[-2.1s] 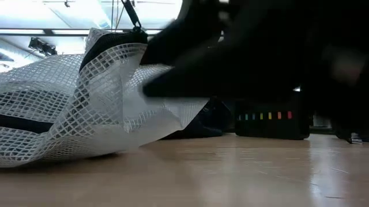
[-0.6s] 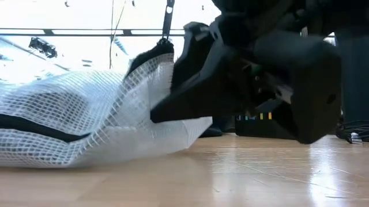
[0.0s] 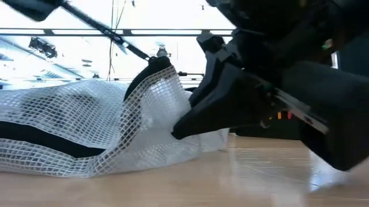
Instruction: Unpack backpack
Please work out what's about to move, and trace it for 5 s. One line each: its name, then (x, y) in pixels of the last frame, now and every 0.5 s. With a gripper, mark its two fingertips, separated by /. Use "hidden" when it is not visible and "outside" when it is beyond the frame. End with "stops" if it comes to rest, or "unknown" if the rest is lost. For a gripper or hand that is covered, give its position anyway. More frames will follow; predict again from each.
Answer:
white mesh zipper pouch: (101, 124) (112, 101) (117, 106) (121, 111) (124, 113) (124, 106) (124, 106) (124, 103) (124, 103) (124, 113) (127, 116)
black and gray handheld device: (37, 128) (52, 118) (51, 121) (50, 124) (48, 126) (40, 127) (26, 127) (26, 126) (26, 126) (21, 128) (25, 127)
robot's left gripper: outside (49, 82)/(49, 82) (68, 36)/(68, 36) outside outside outside outside outside outside outside outside
robot's right gripper: (176, 133)/(176, 133) (194, 54)/(194, 54) (206, 33)/(193, 35) (197, 8)/(179, 27) (170, 24)/(163, 35) (171, 16)/(171, 16) outside/(168, 20) outside/(154, 9) outside/(140, 10) (143, 0)/(133, 27) (158, 10)/(158, 10)

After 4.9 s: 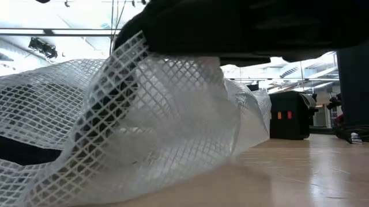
white mesh zipper pouch: (124, 121) (138, 97) (156, 78) (167, 89) (176, 103) (176, 106) (170, 106) (169, 106) (166, 104) (162, 105) (171, 104)
black and gray handheld device: (17, 129) (57, 118) (92, 112) (84, 121) (101, 132) (110, 135) (107, 137) (107, 136) (112, 133) (126, 131) (155, 131)
small pink box: hidden hidden hidden hidden (56, 124) (59, 124) (59, 123) (60, 123) (69, 122) (81, 122) (97, 122)
robot's left gripper: outside outside outside outside outside outside outside (85, 100)/(60, 117) (107, 110)/(92, 132) (125, 91)/(125, 92) (143, 66)/(143, 66)
robot's right gripper: (151, 36)/(150, 37) outside outside outside (288, 28)/(288, 28) (286, 31)/(286, 31) (280, 30)/(280, 30) (282, 29)/(282, 29) (283, 29)/(282, 29) (288, 40)/(285, 40) (315, 73)/(293, 72)

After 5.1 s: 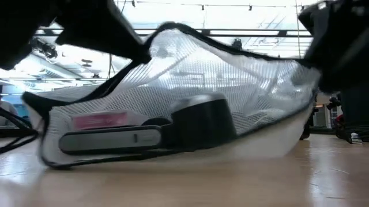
white mesh zipper pouch: (173, 103) (199, 92) (205, 94) (206, 101) (195, 106) (183, 109) (159, 114) (135, 120) (128, 122) (127, 124) (123, 126)
black and gray handheld device: (161, 131) (187, 132) (189, 132) (201, 132) (208, 132) (208, 133) (207, 135) (205, 138) (206, 140) (205, 140) (201, 138)
small pink box: (100, 121) (122, 121) (125, 121) (142, 120) (154, 119) (140, 119) (101, 121) (63, 122) (55, 123) (56, 124) (58, 124)
flat black and silver item: (147, 130) (166, 130) (167, 130) (176, 130) (179, 130) (170, 130) (149, 132) (128, 133) (122, 133) stops
robot's left gripper: (149, 56)/(149, 56) (171, 20)/(171, 20) (175, 29)/(175, 29) (180, 37)/(180, 37) (178, 43)/(178, 43) (175, 47)/(175, 47) (175, 48)/(175, 48) (175, 48)/(175, 48) (175, 51)/(175, 51) stops
robot's right gripper: (321, 93)/(297, 87) (348, 65)/(306, 62) outside (203, 66)/(204, 67) (206, 121)/(212, 103) (209, 122)/(219, 106) (212, 136)/(224, 125) (212, 60)/(210, 72) (245, 92)/(233, 94) (228, 81)/(218, 91) (248, 97)/(220, 104)

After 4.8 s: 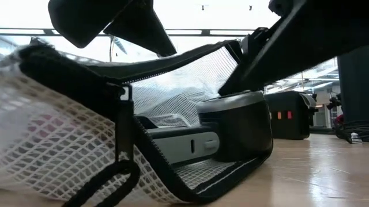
white mesh zipper pouch: (127, 124) (118, 129) (107, 126) (107, 126) (111, 124) (116, 122) (118, 121) (118, 121) (118, 121) (118, 121) (120, 107)
black and gray handheld device: (201, 138) (202, 138) (176, 138) (170, 132) (243, 114) (316, 96) (347, 108) (349, 137) stops
small pink box: (58, 124) (58, 124) (70, 116) (59, 116) stops
flat black and silver item: (124, 133) (122, 133) (111, 133) (104, 133) stops
robot's left gripper: (174, 53)/(174, 53) (176, 51)/(176, 51) (175, 53)/(175, 53) (175, 54)/(175, 54) (175, 54)/(175, 54) (175, 54)/(175, 54) (176, 54)/(176, 54) (174, 54)/(174, 54) outside (50, 0)/(50, 0) (5, 60)/(5, 60)
robot's right gripper: (244, 89)/(222, 97) (241, 177)/(221, 153) (222, 154)/(206, 144) (209, 140)/(199, 136) (278, 58)/(252, 76) outside/(351, 63) outside outside outside/(276, 7) (195, 83)/(194, 86) (163, 19)/(164, 26)

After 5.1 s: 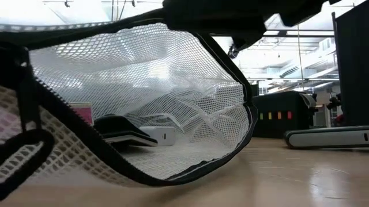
white mesh zipper pouch: (121, 103) (121, 106) (121, 109) (121, 109) (121, 106) (120, 103) (118, 101) (116, 99) (120, 101) (130, 106) (135, 106)
small pink box: (59, 116) (59, 116) (59, 116) (59, 116) (59, 116) (59, 117) (60, 117) (62, 118) (69, 120) (83, 121) (93, 122)
flat black and silver item: (104, 133) (104, 133) (104, 133) (104, 133) (104, 133) (102, 134) (98, 137) (95, 139) (93, 142) (98, 143) (104, 143)
robot's left gripper: outside outside outside (60, 59)/(60, 59) (76, 66)/(75, 65) (86, 78)/(69, 68) (102, 65)/(86, 51) (128, 63)/(117, 47) (135, 74)/(125, 61) (143, 72)/(143, 72) (138, 52)/(138, 52)
robot's right gripper: (166, 14)/(166, 22) (167, 27)/(167, 32) (168, 41)/(167, 43) (169, 47)/(168, 49) (158, 46)/(158, 47) (147, 23)/(152, 30) (124, 24)/(134, 32) (125, 38)/(129, 40) (122, 34)/(122, 34) (124, 43)/(124, 43) (130, 56)/(130, 56)

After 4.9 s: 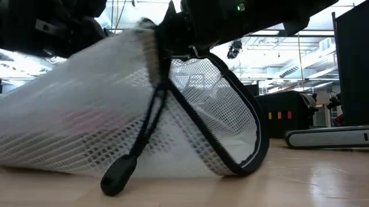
white mesh zipper pouch: (135, 106) (135, 105) (130, 105) (129, 103) (129, 105) (131, 108) (130, 109) (127, 106) (126, 102) (123, 100) (121, 97)
flat black and silver item: (104, 143) (104, 143) (98, 143) (98, 142) (100, 141) (102, 141) (101, 141) (98, 142) (96, 142) (93, 142) (91, 139)
robot's left gripper: (140, 60)/(140, 60) (141, 48)/(131, 42) (133, 36)/(110, 18) (141, 48)/(130, 37) (155, 56)/(144, 46) (164, 65)/(157, 60) (155, 73)/(155, 72) (142, 55)/(142, 55) (136, 40)/(136, 40) (131, 18)/(131, 18) (135, 30)/(135, 30)
robot's right gripper: (129, 56)/(129, 56) (129, 53)/(129, 53) (133, 56)/(133, 56) (131, 49)/(131, 49) (127, 42)/(127, 42) (127, 41)/(127, 41) (127, 43)/(127, 43) (148, 56)/(149, 55) (178, 99)/(177, 96) (153, 98)/(158, 96) (127, 107)/(131, 105)

